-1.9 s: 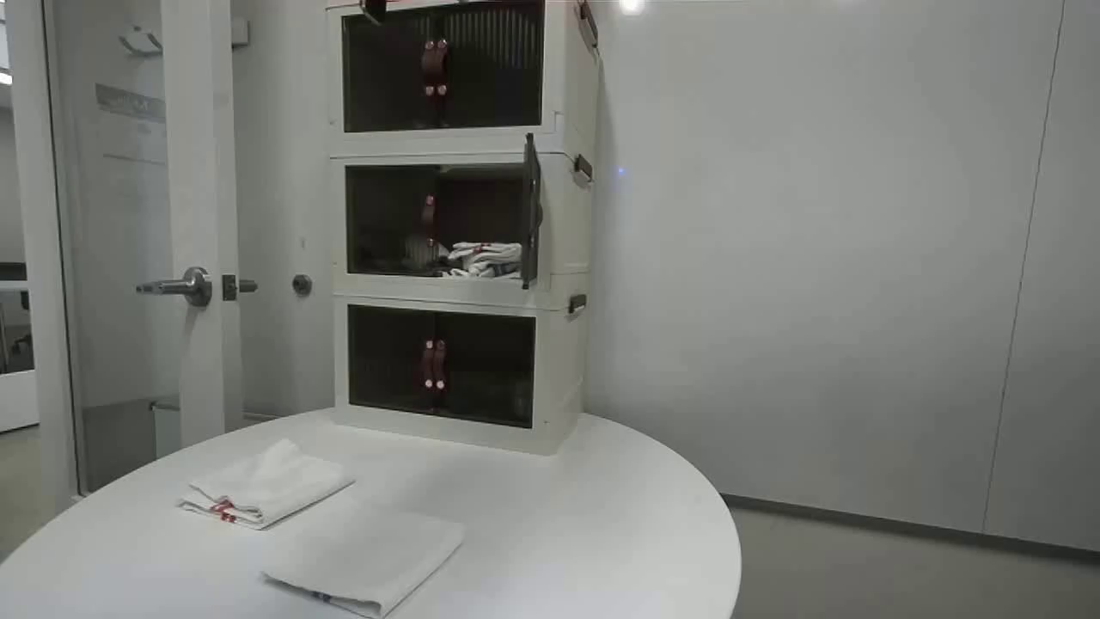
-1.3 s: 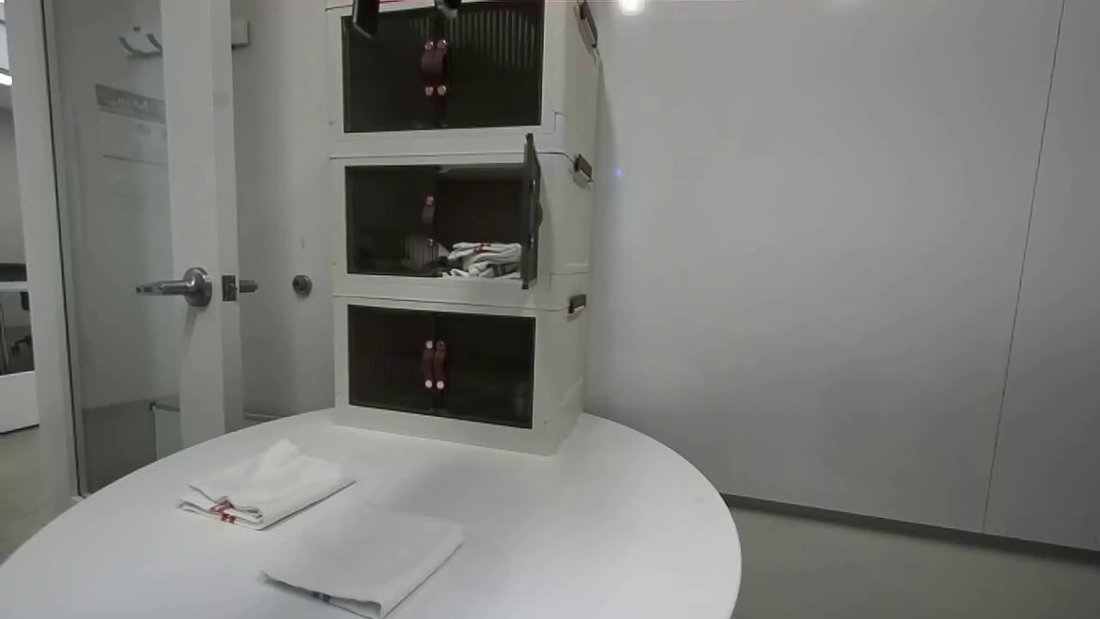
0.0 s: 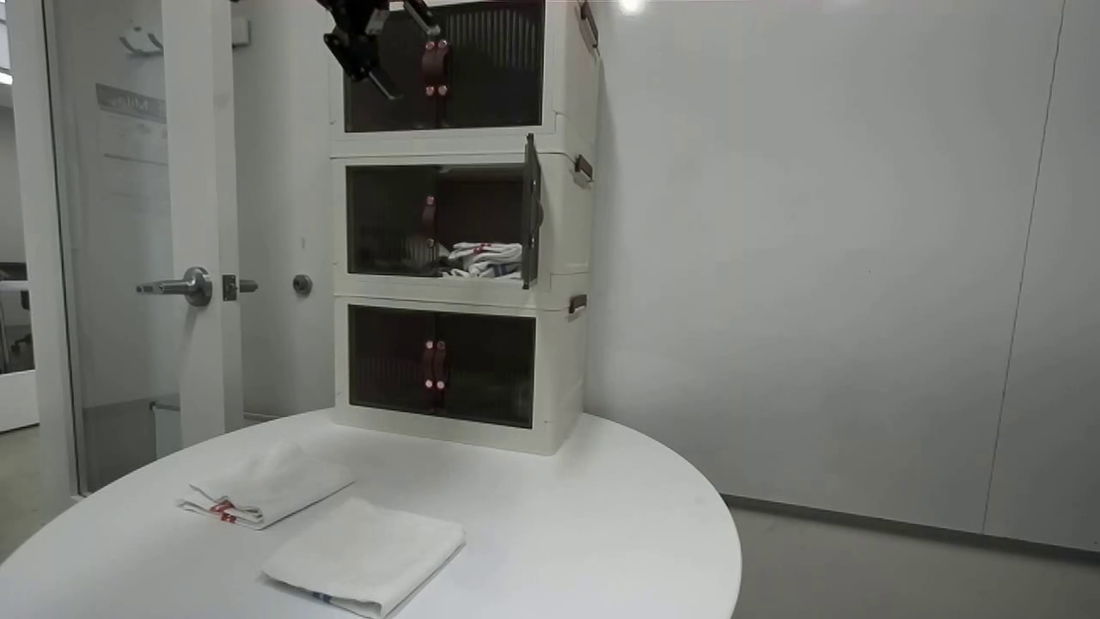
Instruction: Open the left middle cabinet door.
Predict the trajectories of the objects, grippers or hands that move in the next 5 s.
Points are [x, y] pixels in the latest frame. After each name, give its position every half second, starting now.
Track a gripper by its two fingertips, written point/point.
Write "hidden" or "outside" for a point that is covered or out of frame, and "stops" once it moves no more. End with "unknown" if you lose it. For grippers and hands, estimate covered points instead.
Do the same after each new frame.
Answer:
gripper: [437, 36]/[404, 95] [452, 81]/[437, 135] [452, 83]/[440, 136] [441, 93]/[429, 145] [431, 145]/[418, 185] [429, 179]/[416, 211] [436, 190]/[424, 219] [446, 198]/[435, 227] [432, 208]/[419, 235] [391, 234]/[376, 259] [414, 209]/[401, 235]

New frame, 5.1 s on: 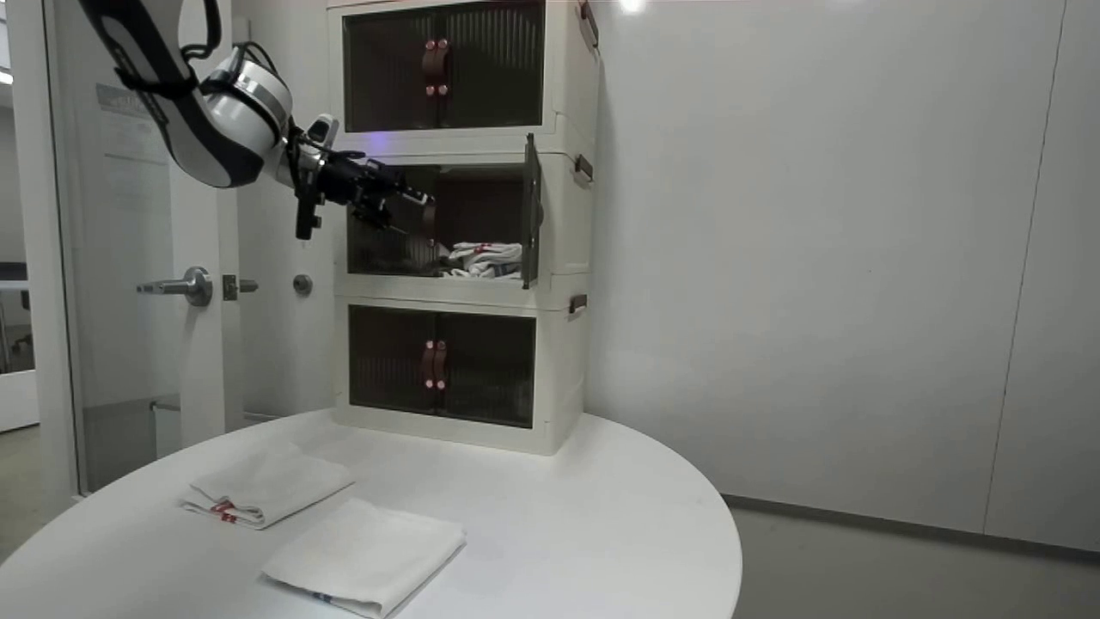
gripper: [425, 200]/[412, 227] [449, 193]/[436, 221] [443, 195]/[431, 222] [419, 195]/[410, 223] [411, 194]/[404, 222] [409, 194]/[400, 216] [388, 195]/[370, 210] [378, 151]/[348, 172] [395, 85]/[356, 114] [417, 108]/[370, 126] [417, 112]/[369, 129]

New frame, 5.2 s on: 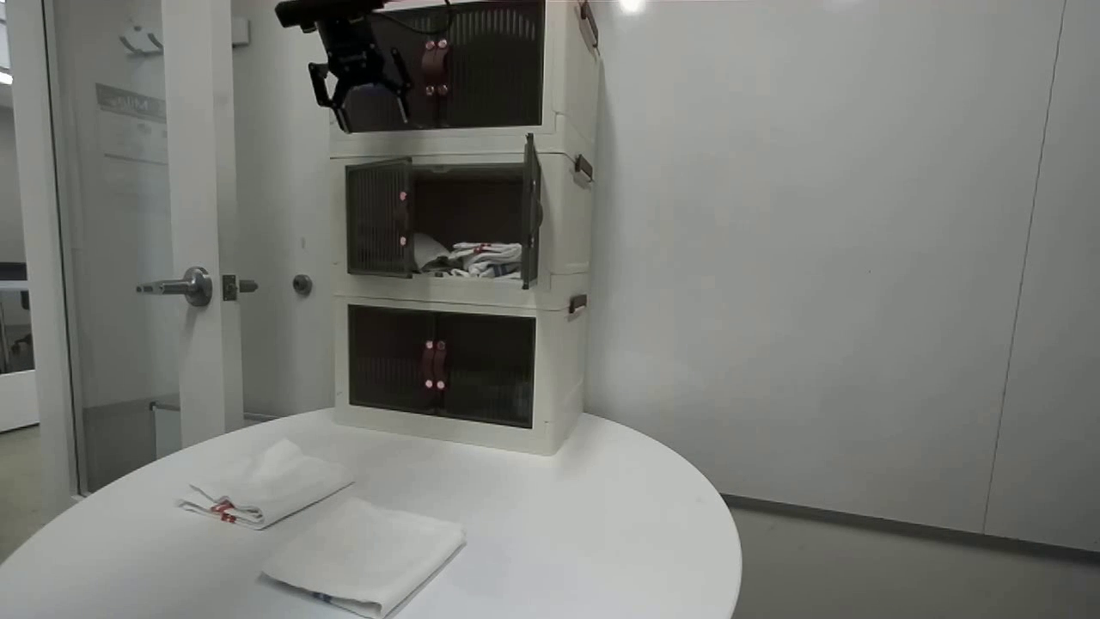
dark translucent cabinet door with brown handle: [380, 217] [380, 217] [380, 217] [380, 217] [372, 216] [361, 215] [319, 213] [305, 213] [296, 213] [294, 213] [307, 214]
gripper: [406, 122]/[355, 133] [397, 113]/[336, 113] [427, 142]/[369, 146] [441, 171]/[391, 181] [433, 171]/[387, 177] [393, 190]/[344, 181] [338, 190]/[285, 176] [316, 186]/[254, 179] [290, 183]/[229, 181] [277, 172]/[218, 173] [269, 119]/[211, 120]

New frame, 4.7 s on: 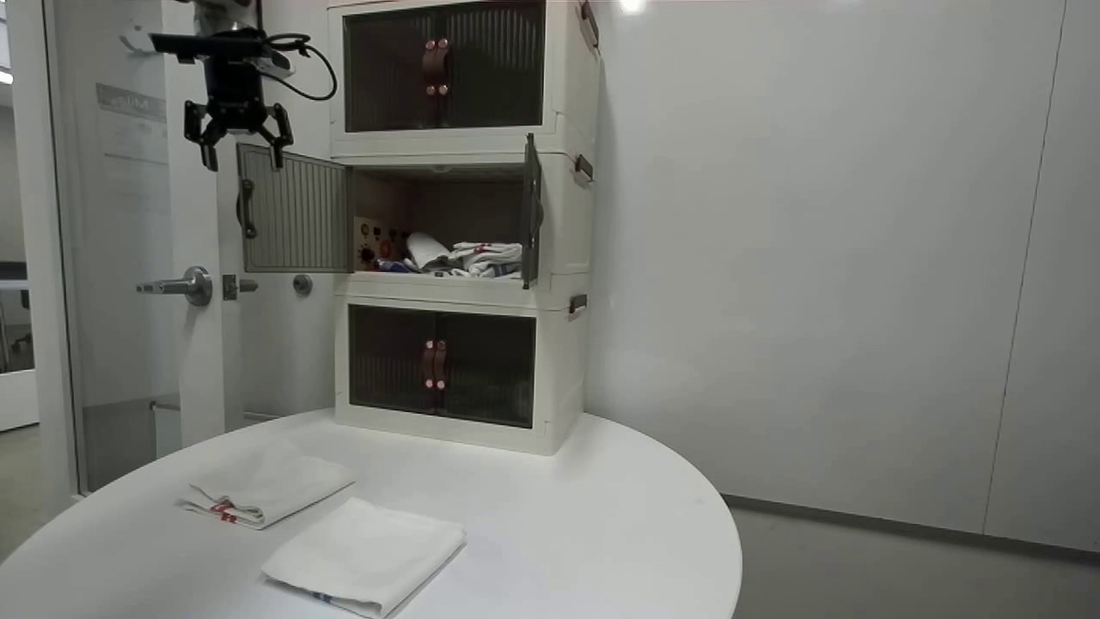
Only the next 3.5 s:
dark translucent cabinet door with brown handle: [294, 213] [314, 214] [334, 214] [350, 215] stops
gripper: [277, 171]/[219, 172] [255, 72]/[192, 70] outside [344, 76]/[275, 56] [365, 141]/[297, 123] [375, 135]/[301, 117] [400, 114]/[324, 110] [414, 123]/[339, 126]

